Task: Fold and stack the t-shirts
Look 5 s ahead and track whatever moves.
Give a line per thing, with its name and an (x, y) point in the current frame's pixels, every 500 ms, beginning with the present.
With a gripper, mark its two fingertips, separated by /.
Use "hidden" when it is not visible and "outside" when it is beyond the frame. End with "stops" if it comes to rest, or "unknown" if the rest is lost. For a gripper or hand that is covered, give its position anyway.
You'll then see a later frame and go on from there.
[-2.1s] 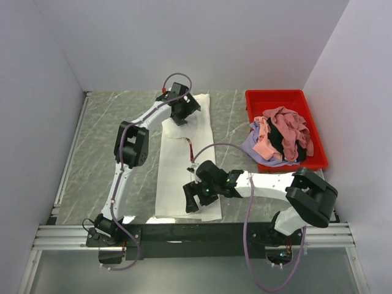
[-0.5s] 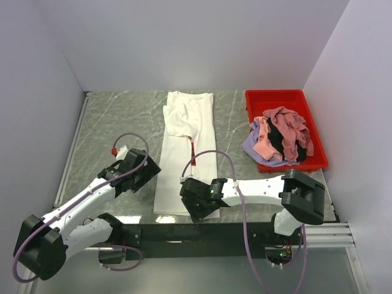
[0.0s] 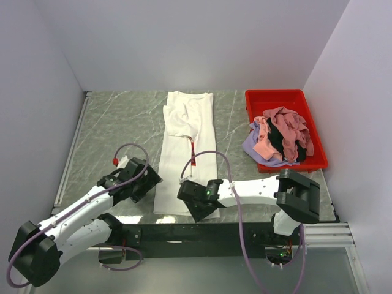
robot's left gripper: (145, 193)/(161, 180) (145, 195)/(160, 181) (145, 202)/(161, 188) (149, 206)/(160, 196) (148, 208)/(160, 197) (149, 209)/(161, 198) (152, 209)/(157, 205) (153, 209)/(155, 207) stops
robot's right gripper: (195, 219)/(201, 216) (199, 217)/(199, 217) (197, 214)/(197, 214) (188, 211)/(188, 211) (181, 216)/(190, 210) (189, 180)/(200, 177) (189, 161)/(194, 160) (193, 160)/(197, 159) (195, 159)/(195, 159) (192, 155)/(192, 155) (185, 155)/(193, 154)

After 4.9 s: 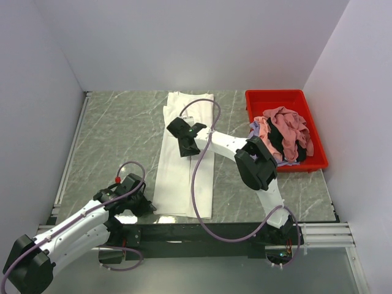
white t-shirt: (186, 157) (186, 157) (185, 158) (185, 158) (185, 158) (185, 155) (186, 147) (187, 138) (187, 135) stops
robot's left gripper: (154, 209)/(155, 209) (154, 209)/(155, 209) (153, 211)/(154, 210) (149, 215)/(153, 212) (153, 213)/(153, 213) (154, 208)/(154, 208) (158, 184)/(158, 184) (160, 153)/(160, 153) (162, 139)/(162, 139) (163, 134)/(163, 134) (161, 137)/(162, 136)
robot's right gripper: (186, 155)/(193, 154) (188, 153)/(207, 152) (194, 208)/(209, 200) (200, 224)/(215, 214) (206, 222)/(214, 217) (207, 214)/(207, 214) (207, 183)/(207, 183) (211, 156)/(211, 156) (213, 150)/(213, 150) (212, 145)/(212, 145) (211, 143)/(211, 143)

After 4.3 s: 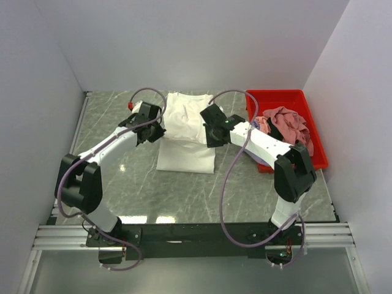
white t-shirt: (187, 134) (187, 134) (187, 134) (187, 134) (187, 134) (187, 134) (187, 134) (187, 134) (186, 136) (184, 147) (183, 158)
robot's left gripper: (162, 134)/(162, 134) (163, 136)/(163, 136) (154, 138)/(170, 128) (147, 165)/(163, 153) (148, 176)/(164, 166) (152, 174)/(161, 167) (161, 168)/(161, 168) (160, 168)/(160, 168) (160, 170)/(160, 170) (151, 169)/(151, 169) (141, 169)/(141, 169)
robot's right gripper: (212, 146)/(212, 146) (211, 144)/(211, 144) (204, 138)/(217, 137) (212, 159)/(227, 159) (208, 170)/(224, 170) (208, 170)/(223, 170) (208, 172)/(223, 172) (208, 173)/(216, 173) (211, 174)/(211, 174) (210, 181)/(210, 181) (210, 192)/(210, 192)

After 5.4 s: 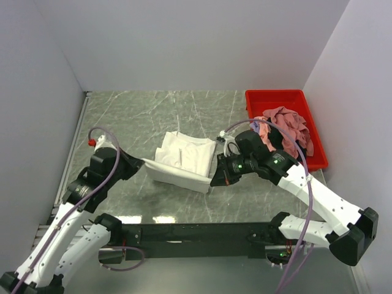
white t-shirt: (182, 163) (181, 161) (182, 157) (183, 154) stops
robot's left gripper: (142, 161)/(142, 161) (146, 145)/(146, 145) (152, 132)/(152, 132) (158, 128)/(158, 128) (162, 129)/(162, 129) (151, 133)/(167, 122) (159, 146)/(174, 135) (161, 163)/(175, 151) (157, 165)/(171, 153) (143, 162)/(158, 149) (150, 161)/(162, 152)
robot's right gripper: (211, 184)/(211, 184) (213, 163)/(213, 163) (215, 149)/(215, 149) (217, 143)/(217, 143) (217, 141)/(217, 141) (212, 134)/(222, 136) (190, 161)/(199, 160) (189, 174)/(197, 175) (193, 171)/(202, 173) (201, 162)/(212, 163) (231, 136)/(250, 139)

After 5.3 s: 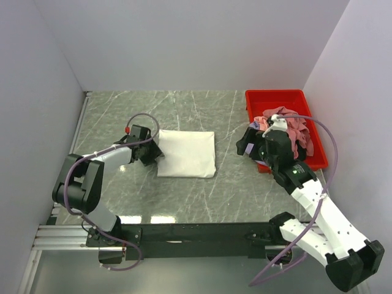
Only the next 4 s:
white t-shirt: (186, 154) (179, 157) (171, 161) (137, 167) (119, 159) (105, 159) (97, 158) stops
robot's left gripper: (156, 161)/(163, 155) (162, 157)/(162, 157) (148, 168)/(148, 168) (113, 173)/(113, 173) (92, 158)/(92, 158) (78, 159)/(78, 159) (65, 161)/(72, 152) (87, 141)/(102, 125) (135, 148)/(152, 136)
robot's right gripper: (238, 143)/(257, 146) (217, 154)/(233, 156) (215, 156)/(231, 158) (213, 154)/(228, 156) (211, 156)/(226, 157) (212, 156)/(228, 157) (213, 156)/(229, 157) (216, 154)/(232, 155) (238, 143)/(257, 146)

